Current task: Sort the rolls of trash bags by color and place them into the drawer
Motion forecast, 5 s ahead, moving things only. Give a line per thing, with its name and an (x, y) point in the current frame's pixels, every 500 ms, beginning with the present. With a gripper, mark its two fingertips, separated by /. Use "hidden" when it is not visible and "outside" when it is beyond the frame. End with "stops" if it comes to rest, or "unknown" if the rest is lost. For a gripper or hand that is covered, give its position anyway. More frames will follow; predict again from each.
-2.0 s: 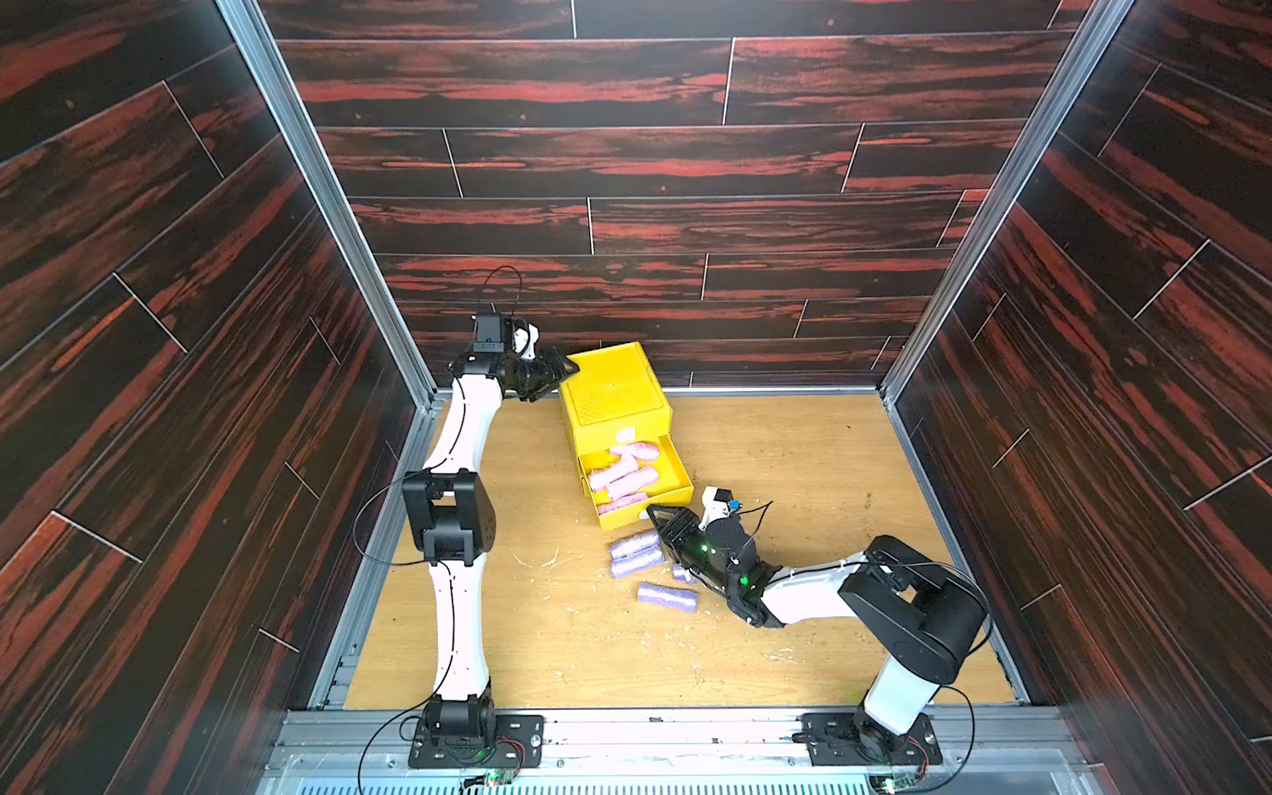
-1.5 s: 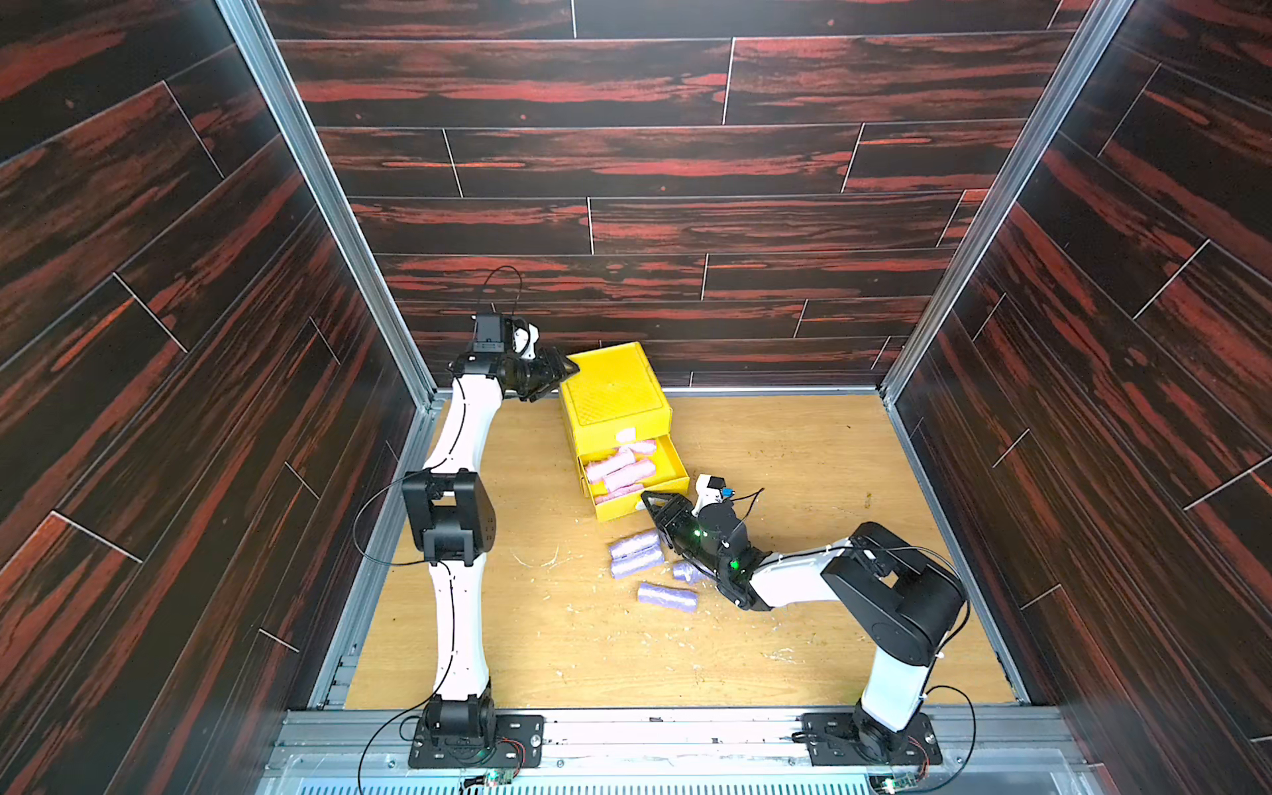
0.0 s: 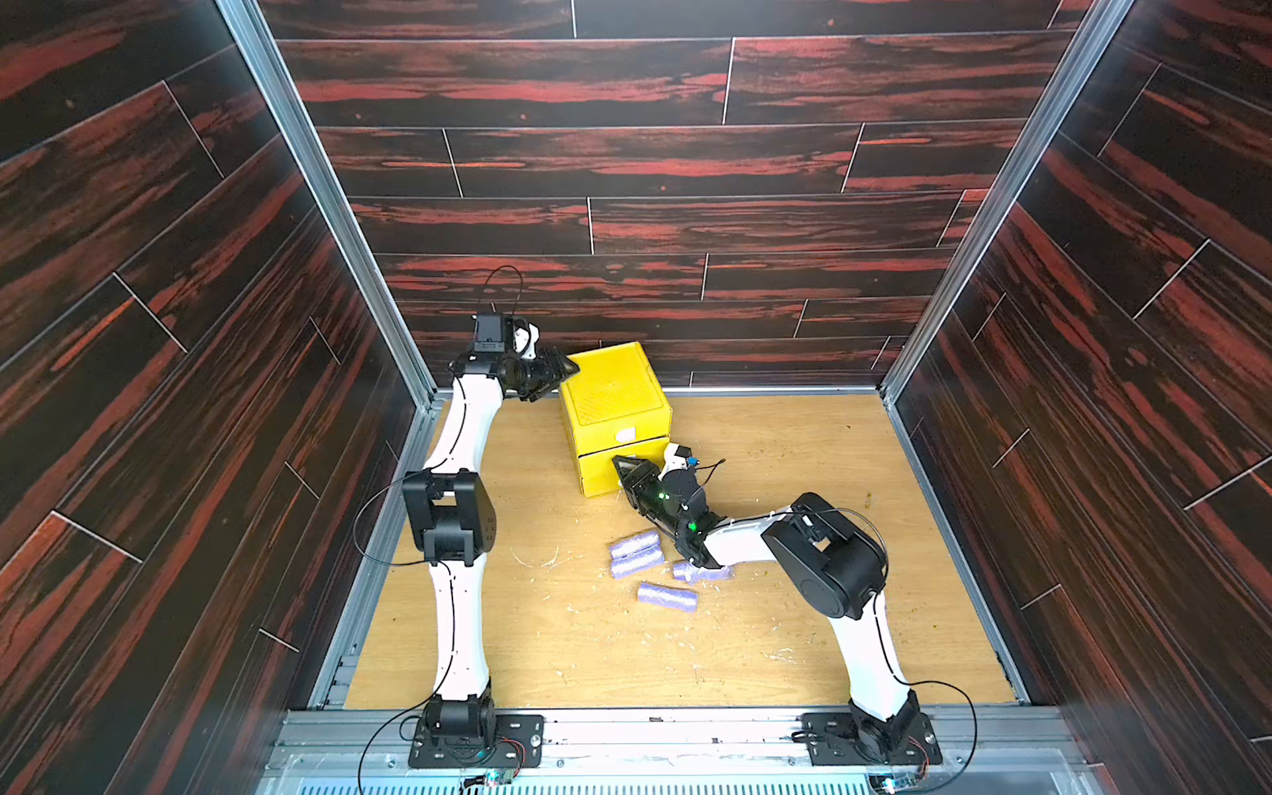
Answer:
yellow plastic drawer: (620, 463) (620, 463) (620, 463) (620, 463) (620, 463) (620, 463) (620, 463) (621, 464) (627, 476) (632, 489) (637, 501)
robot's right gripper: (615, 458)/(619, 469) (614, 459)/(618, 471) (644, 444)/(652, 461) (639, 490)/(646, 506) (632, 480)/(637, 498) (633, 476)/(637, 495) (629, 472)/(632, 490) (625, 477)/(628, 493) (634, 494)/(638, 510) (645, 517)/(651, 532) (647, 532)/(653, 548)

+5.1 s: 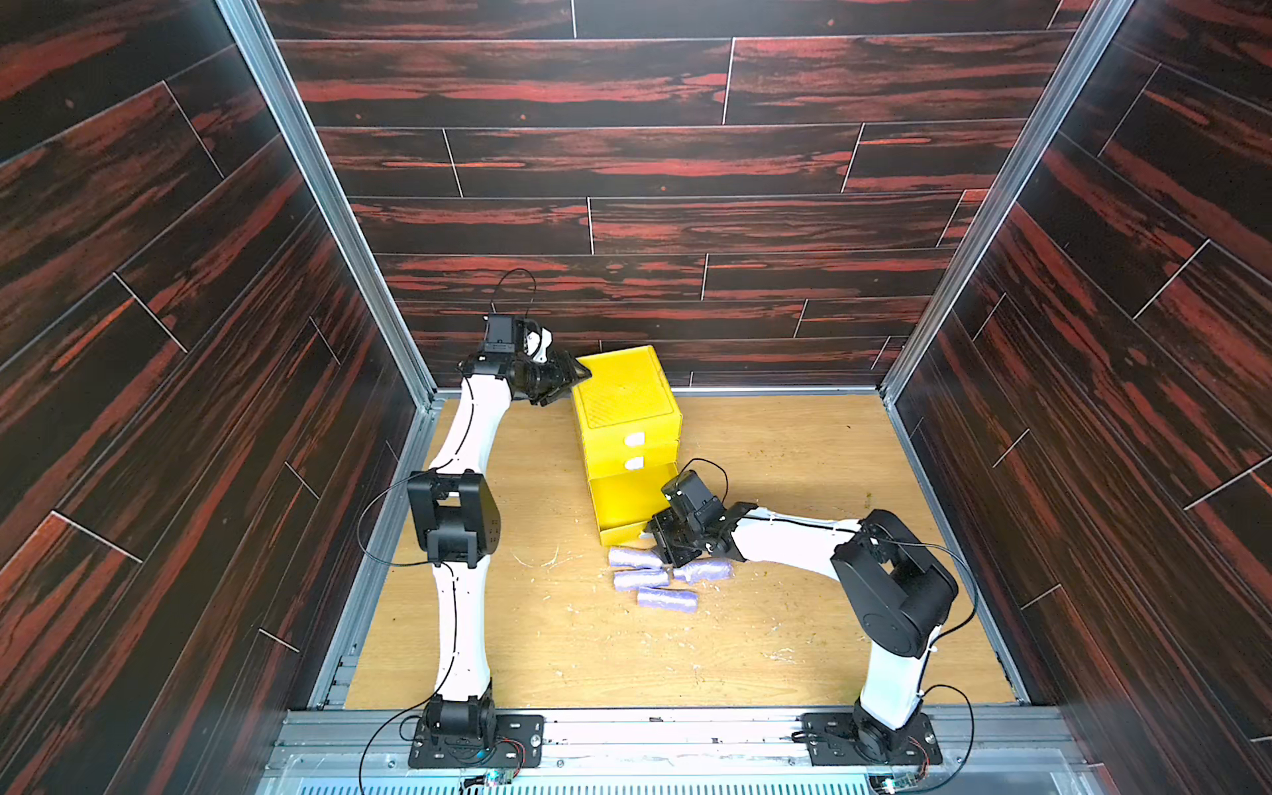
robot's left gripper: (572, 389)/(591, 374) (572, 389)/(591, 375) (572, 389)/(591, 375) (572, 390)/(592, 375) (573, 395)/(597, 377) (530, 359)/(562, 339) (460, 472)/(506, 452) (460, 497)/(506, 479) stops
robot's right gripper: (646, 533)/(653, 549) (647, 536)/(654, 552) (649, 536)/(657, 553) (650, 520)/(659, 538) (675, 500)/(688, 516) (718, 462)/(734, 475) (718, 550)/(734, 573) (704, 557)/(718, 587) (695, 563)/(709, 592) (694, 558)/(706, 585) (693, 567)/(700, 582)

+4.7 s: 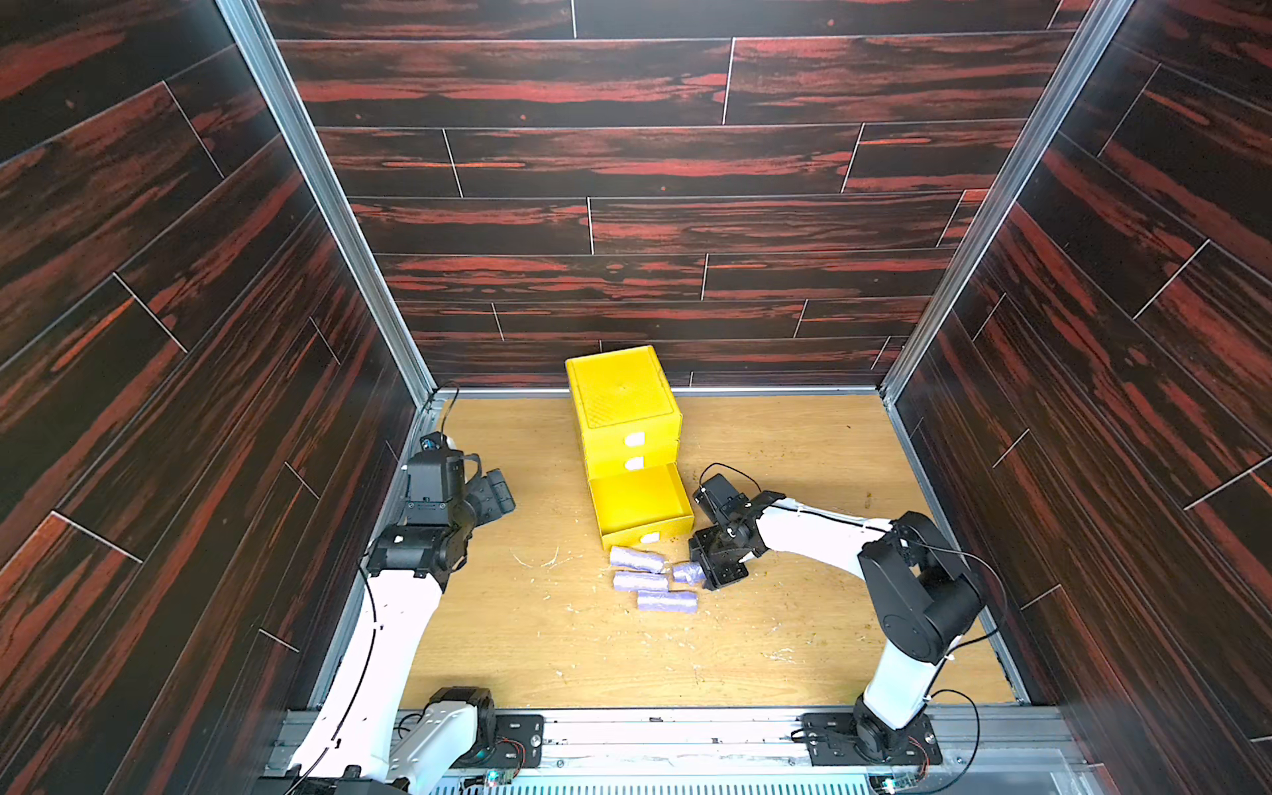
purple trash bag roll: (702, 570) (702, 569) (691, 556) (665, 525) (642, 502) (629, 494) (628, 491) stops
robot's right gripper: (694, 563)/(705, 586) (694, 569)/(697, 577) (697, 540)/(702, 547) (664, 503)/(668, 509) (629, 492)/(632, 498) (617, 489)/(619, 496) (621, 483)/(623, 489) (623, 482)/(625, 488) (622, 478)/(628, 489) (621, 475)/(628, 488) (618, 468)/(627, 486)

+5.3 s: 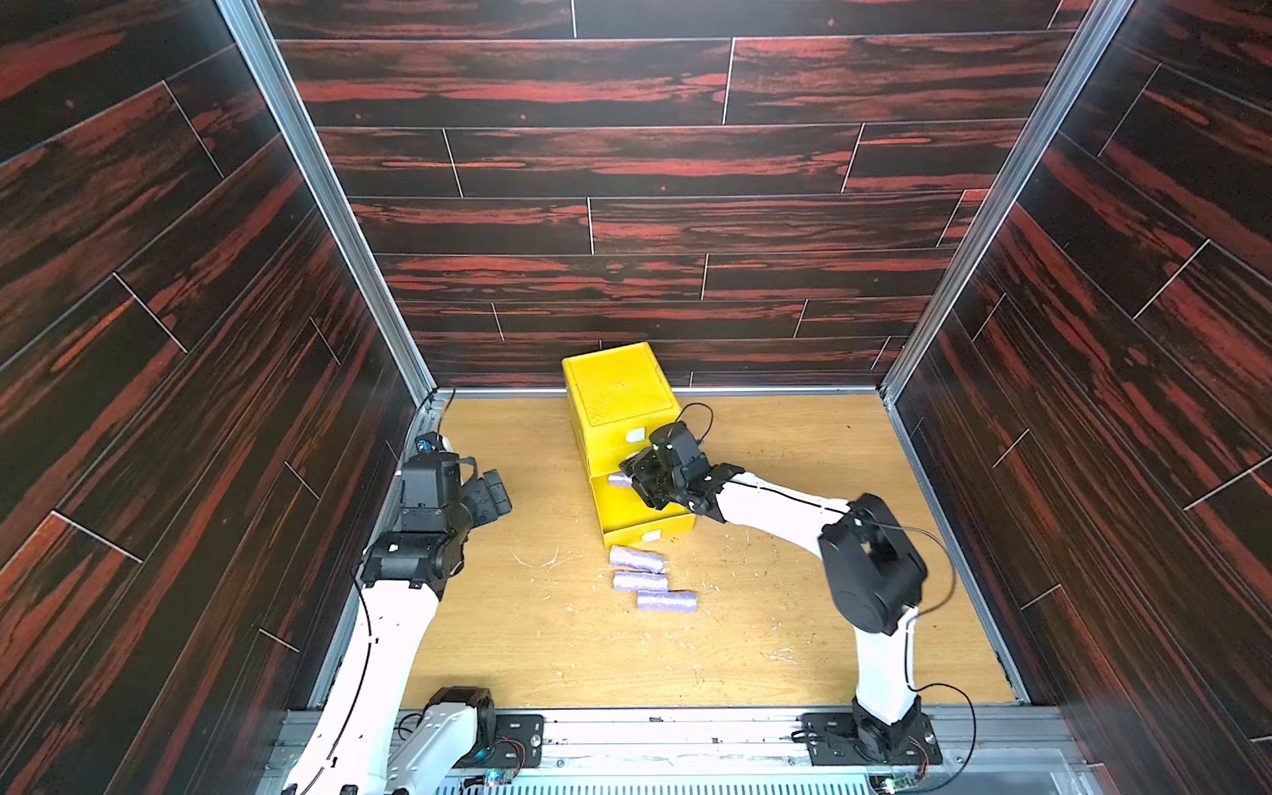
purple trash bag roll: (668, 600) (668, 600) (668, 600) (668, 600) (667, 601) (663, 605) (659, 609) (660, 591) (662, 542) (658, 513) (658, 509)
robot's left gripper: (446, 499)/(496, 481) (478, 498)/(521, 488) (614, 552)/(644, 581) (655, 586)/(667, 618) (668, 594)/(680, 625) (656, 591)/(668, 622) (654, 598)/(666, 626) (654, 602)/(661, 620) (656, 526)/(662, 540) (638, 494)/(642, 505) (634, 487)/(639, 501)
robot's right gripper: (621, 465)/(632, 483) (673, 446)/(694, 453) (816, 433)/(848, 449) (834, 450)/(866, 468) (831, 454)/(863, 471) (824, 456)/(855, 472) (820, 456)/(850, 472) (818, 458)/(848, 474) (820, 457)/(850, 474) (815, 465)/(844, 481) (813, 468)/(843, 483)

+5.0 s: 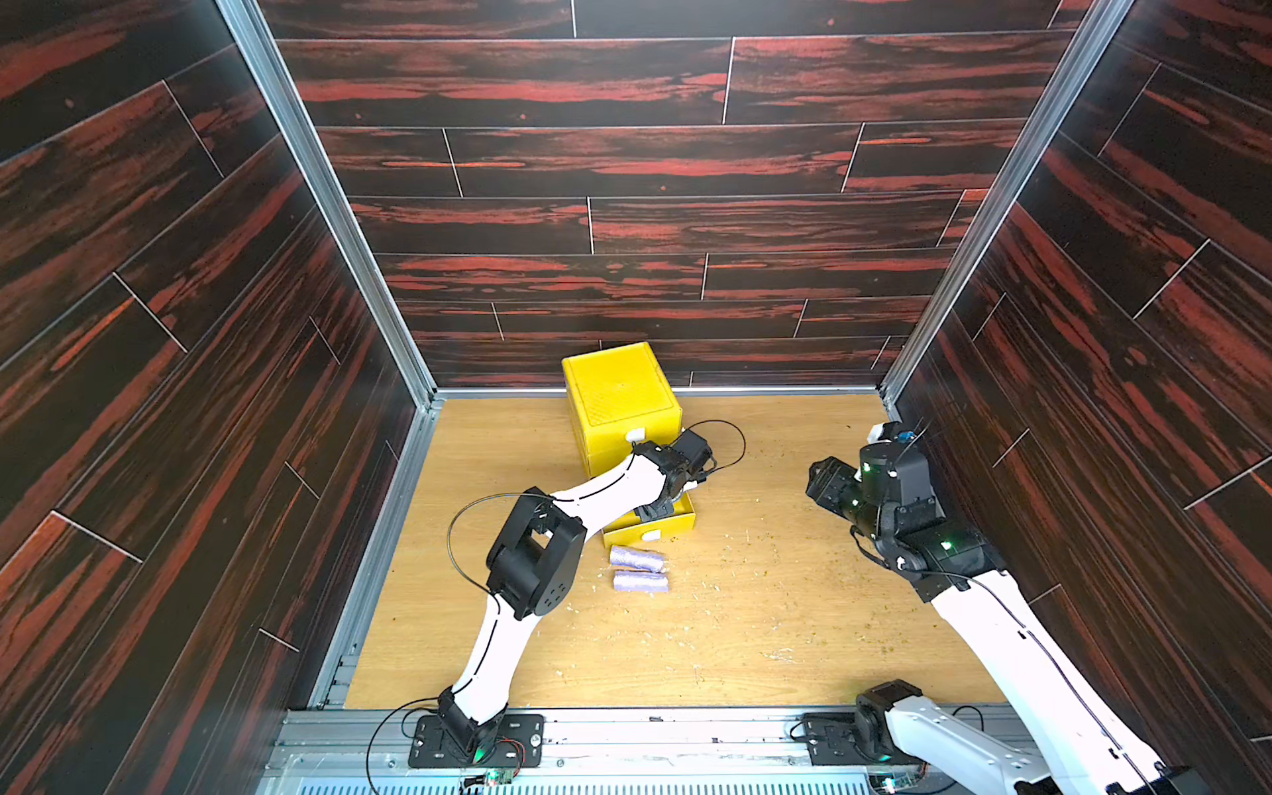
purple trash bag roll: (658, 509) hidden hidden hidden hidden (634, 487) stops
robot's left gripper: (634, 487)/(639, 501) (627, 487)/(632, 503) (627, 479)/(632, 495) (625, 472)/(632, 490) (624, 467)/(635, 492) (633, 433)/(652, 463) (549, 429)/(598, 460) (490, 468)/(544, 489) (468, 474)/(526, 488) stops
robot's right gripper: (813, 468)/(843, 483) (813, 468)/(842, 484) (812, 468)/(841, 484) (812, 468)/(841, 484) (808, 469)/(837, 484) (805, 463)/(834, 478) (785, 466)/(809, 482) (731, 510)/(751, 527) (654, 572)/(672, 595) (631, 581)/(647, 606) (635, 575)/(650, 600)

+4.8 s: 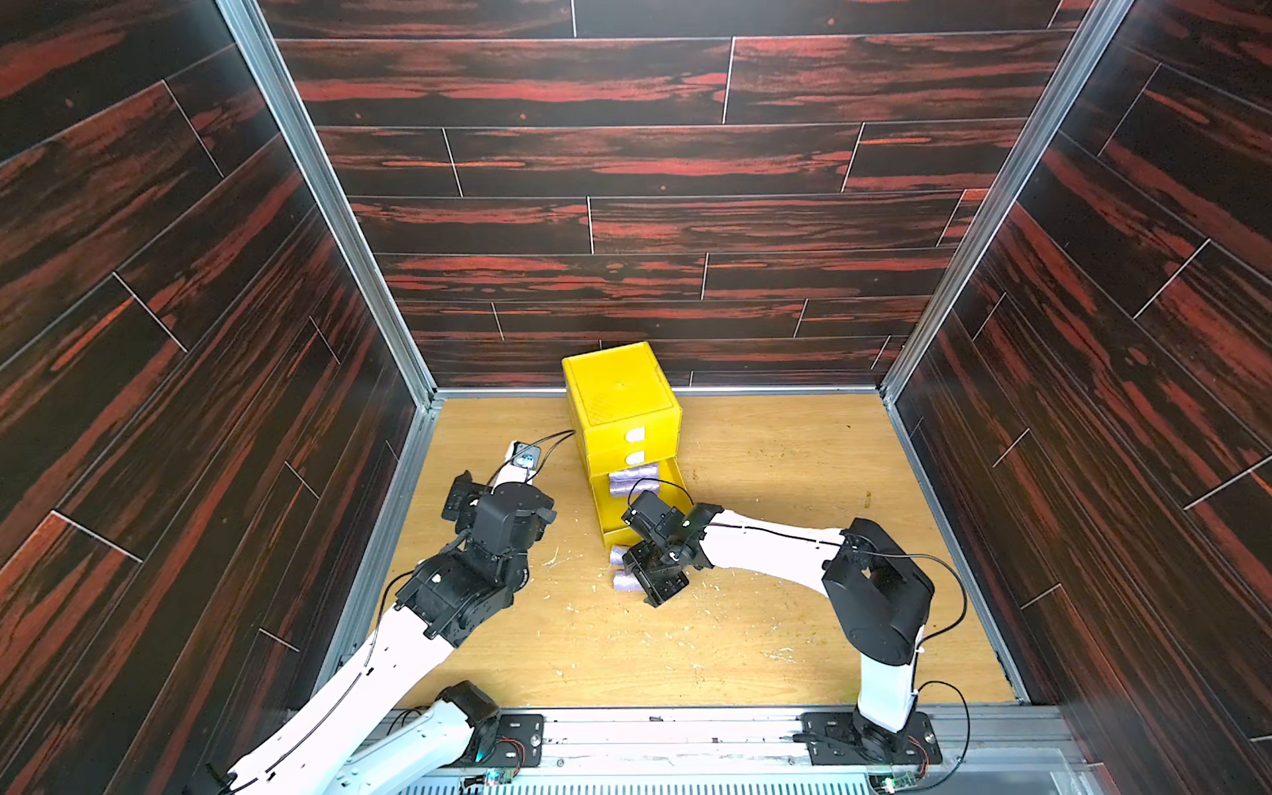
purple trash bag roll: (640, 582) (642, 586) (648, 591) (655, 591) (657, 536) (650, 505) (644, 512) (644, 503) (642, 495) stops
robot's right gripper: (630, 576)/(646, 600) (636, 574)/(651, 598) (642, 587)/(654, 604) (655, 590)/(660, 595) (659, 533)/(663, 539) (649, 496)/(652, 502) (643, 510)/(647, 518) (642, 501)/(647, 510) (642, 491)/(647, 502) (639, 481)/(645, 495) (637, 479)/(644, 493)

